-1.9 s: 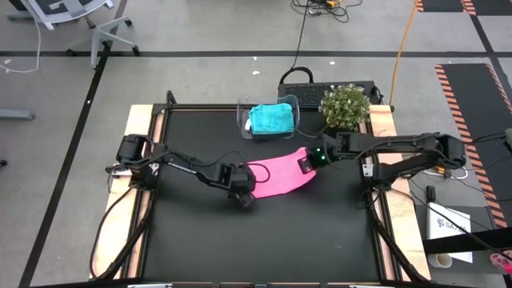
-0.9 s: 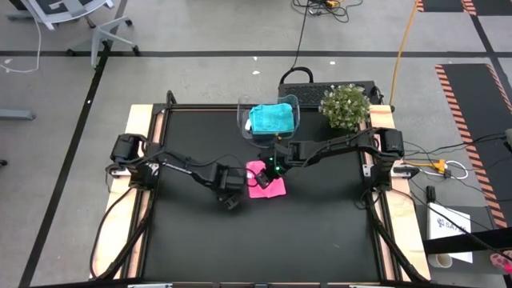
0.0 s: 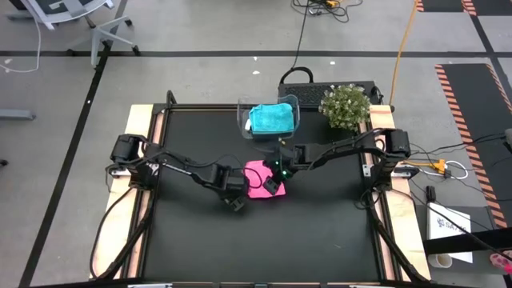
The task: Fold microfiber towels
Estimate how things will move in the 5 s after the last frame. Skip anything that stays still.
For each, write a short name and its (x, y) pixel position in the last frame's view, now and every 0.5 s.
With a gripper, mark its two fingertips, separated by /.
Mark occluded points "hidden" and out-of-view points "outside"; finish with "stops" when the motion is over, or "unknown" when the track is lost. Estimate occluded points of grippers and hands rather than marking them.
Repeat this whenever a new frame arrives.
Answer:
pink microfiber towel: (265, 179) (267, 179) (269, 179) (269, 179) (267, 180) (266, 177) (267, 157) (263, 118) (248, 108) (267, 118) (271, 115)
left gripper: (242, 192)/(246, 178) (247, 189)/(249, 179) (252, 185)/(252, 179) (255, 183)/(254, 179) (254, 184)/(253, 177) (251, 187)/(250, 174) (247, 188)/(248, 175) stops
right gripper: (265, 176)/(262, 164) (273, 176)/(271, 164) (281, 176)/(279, 165) (283, 177)/(282, 166) (278, 177)/(278, 169) (276, 174)/(276, 171) (273, 154)/(273, 152) (268, 111)/(268, 109) (255, 107)/(255, 105) (277, 115)/(277, 113) (281, 114)/(280, 112)

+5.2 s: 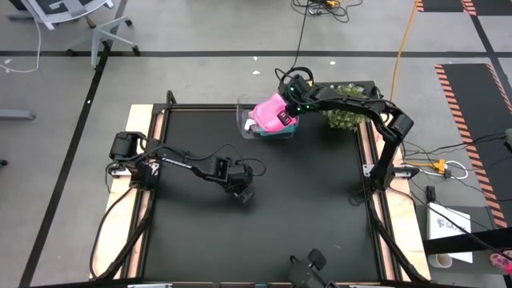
left gripper: (245, 189)/(247, 176) (245, 189)/(247, 176) (246, 189)/(247, 176) (246, 189)/(247, 176) (233, 181)/(233, 170) (206, 168)/(205, 164) (195, 172)/(194, 171) (197, 170)/(197, 169) (200, 158)/(200, 157) (202, 152)/(202, 150) (203, 150)/(203, 148)
right gripper: (282, 114)/(282, 111) (286, 114)/(286, 110) (283, 116)/(280, 107) (277, 120)/(274, 112) (289, 115)/(287, 107) (322, 129)/(321, 125) (328, 155)/(328, 153) (324, 165)/(324, 163) (323, 164)/(323, 162) stops

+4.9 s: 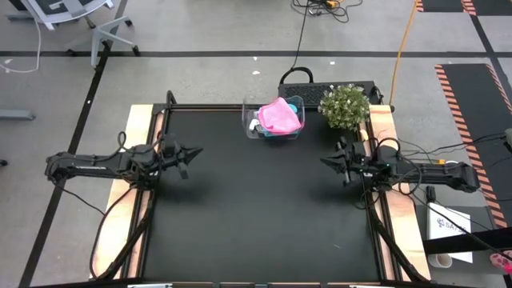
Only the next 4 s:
right gripper: (320, 161)/(320, 159) (320, 163)/(320, 161) (324, 163)/(324, 162) (327, 168)/(327, 167) (328, 175)/(328, 173) stops

